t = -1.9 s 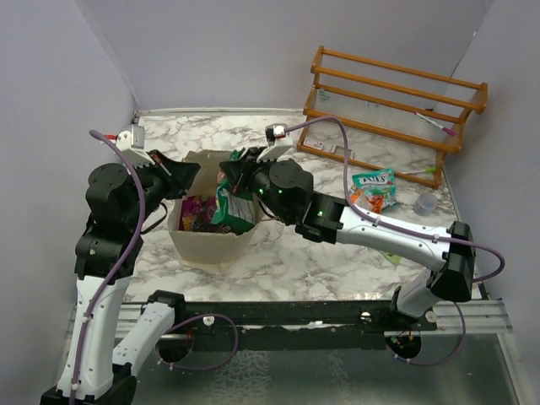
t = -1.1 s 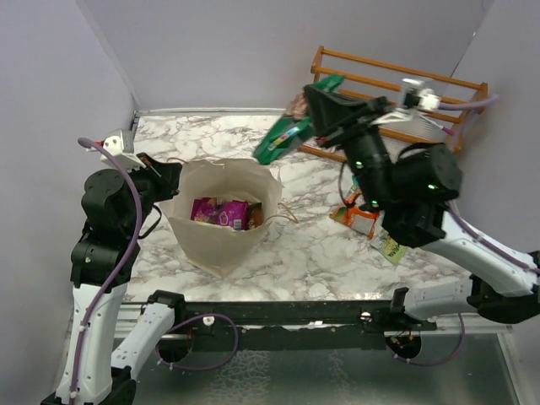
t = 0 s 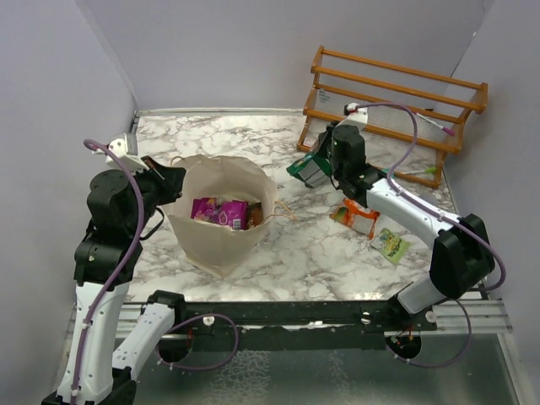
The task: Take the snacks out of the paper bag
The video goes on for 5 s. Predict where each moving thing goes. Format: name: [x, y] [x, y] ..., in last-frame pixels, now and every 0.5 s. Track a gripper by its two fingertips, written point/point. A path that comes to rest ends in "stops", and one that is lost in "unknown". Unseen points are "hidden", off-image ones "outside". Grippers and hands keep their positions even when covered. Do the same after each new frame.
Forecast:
beige paper bag: [220, 213] [220, 213] [222, 214] [218, 204] [214, 199] [219, 208] [224, 214] stops
green REAL chips bag: [312, 166] [326, 184] [330, 187] stops
purple snack pouch: [220, 213] [220, 213] [220, 214] [217, 202] [208, 191] [215, 200] [216, 209] stops
brown Kettle chips bag: [240, 219] [240, 219] [242, 220] [230, 209] [217, 201] [217, 218] [217, 224] stops
robot's left gripper: [185, 168]/[185, 168] [190, 168]/[190, 168] [178, 145]/[178, 145] [169, 117]/[169, 117] [209, 128]/[209, 128] [234, 167]/[234, 167] [232, 185]/[232, 185] [232, 188]/[232, 188] [232, 190]/[232, 190] stops
robot's right gripper: [321, 134]/[323, 135] [348, 179]/[363, 186] [350, 167]/[378, 173] [337, 180]/[364, 182] [326, 188]/[349, 188] [298, 221]/[312, 210] [255, 261]/[267, 237] [231, 251]/[245, 223] [231, 249]/[239, 218] [228, 250]/[228, 220] [228, 238]/[224, 210]

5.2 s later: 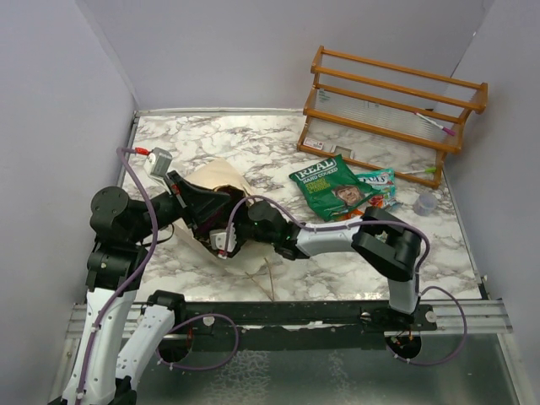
purple snack pouch: [215, 213] [217, 216] [222, 227] [231, 237] [237, 243] [238, 246] [236, 244] [233, 242] [252, 254] [290, 231] [316, 223]
brown Kettle chips bag: [214, 229] [214, 229] [214, 229] [217, 232] [221, 235] [227, 239] [225, 239] [224, 239] [218, 234] stops
robot's left gripper: [231, 195]/[231, 195] [231, 195]/[231, 195] [227, 190]/[227, 190] [225, 184]/[225, 184] [226, 184]/[226, 184] [228, 186]/[228, 186] [229, 187]/[229, 187] [228, 188]/[229, 188] [225, 188]/[225, 188] [222, 189]/[222, 189] [220, 186]/[220, 186]
robot's right gripper: [222, 231]/[217, 205] [219, 213]/[219, 212] [226, 223]/[226, 221] [240, 231]/[240, 229] [240, 237]/[240, 236] [248, 265]/[248, 235] [246, 269]/[242, 237] [241, 253]/[240, 249] [264, 265]/[264, 261] [305, 238]/[306, 233] [321, 219]/[325, 218]

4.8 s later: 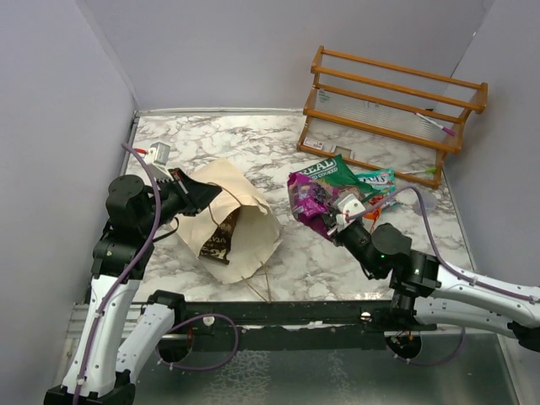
purple snack pouch: [315, 205] [320, 238] [335, 247] [340, 246] stops
robot's right gripper: [317, 209]/[320, 206] [325, 240]/[328, 239] [342, 244]/[345, 245] [334, 233]/[362, 239] [297, 257]/[314, 230] [249, 288]/[253, 255] [230, 271]/[234, 247] [217, 273]/[218, 254] [206, 269]/[207, 252] [206, 251]/[207, 247] [216, 254]/[216, 253]

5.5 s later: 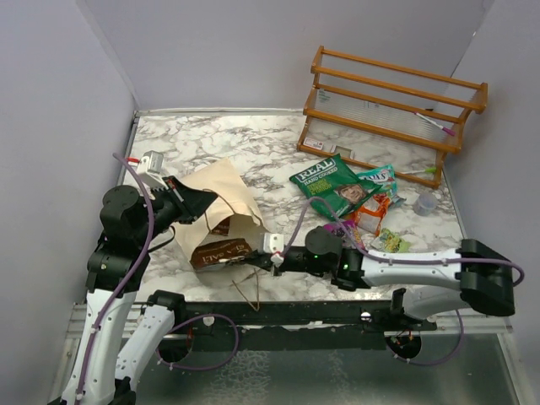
brown Kettle chips bag: [222, 252] [288, 288] [300, 193] [354, 171] [365, 173] [350, 188] [352, 190] stops
robot's right gripper: [239, 261]/[240, 260] [286, 252]/[286, 250] [320, 170]/[322, 169] [396, 138]/[398, 137] [339, 203]/[344, 202] [326, 192]/[354, 183] [310, 219]/[330, 202] [263, 271]/[268, 233] [231, 257]/[228, 238] [214, 248]/[211, 232] [212, 238]/[209, 223]

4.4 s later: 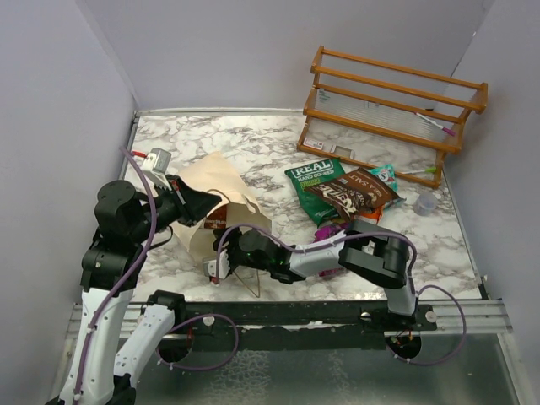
beige paper bag: [220, 214] [216, 214] [205, 202] [211, 208] [213, 217] stops
brown Kettle chips bag: [353, 192] [353, 192] [353, 192] [353, 192] [353, 192] [353, 192] [353, 192] [353, 192] [352, 194] [351, 199] [350, 204]
red chips bag: [213, 210] [212, 209] hidden [211, 204] [211, 223] [211, 238] [229, 248] [270, 213] [310, 179] [332, 181] [347, 181]
robot's left gripper: [221, 196]/[221, 196] [221, 198]/[221, 198] [220, 197]/[220, 197] [214, 196]/[214, 196] [214, 197]/[214, 197] [211, 195]/[211, 195] [211, 195]/[212, 195] [203, 195]/[203, 195] stops
robot's right gripper: [216, 250]/[213, 233] [214, 240]/[211, 225] [195, 216]/[194, 202] [205, 207]/[205, 206] [210, 208]/[210, 207] [222, 231]/[222, 230] [245, 240]/[245, 238] [284, 211]/[285, 209] [346, 155]/[348, 154] [367, 152]/[368, 151] [331, 197]/[337, 195]

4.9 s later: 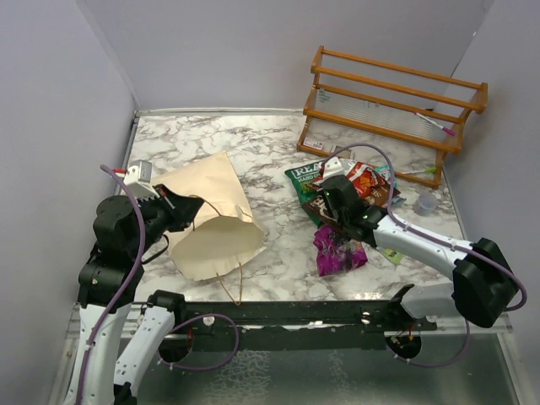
beige paper bag: [212, 216] [211, 216] [203, 219] [205, 217] [208, 216] [207, 229] [203, 237] [203, 229] [214, 215] [221, 205] [232, 197]
robot's left gripper: [203, 198]/[203, 198] [204, 199]/[204, 199] [199, 203]/[199, 203] [209, 198]/[209, 198] [220, 198]/[220, 198] [233, 196]/[233, 196] [236, 196]/[236, 196] [238, 196]/[238, 196] [232, 204]/[232, 204] [217, 202]/[217, 202] [208, 202]/[208, 202]
robot's right gripper: [332, 197]/[337, 195] [306, 201]/[330, 184] [236, 273]/[241, 249] [187, 249]/[193, 237] [180, 240]/[187, 229] [171, 255]/[178, 237] [159, 262]/[165, 241] [148, 256]/[153, 239] [167, 217]/[171, 212] [188, 214]/[193, 209] [205, 219]/[210, 214]

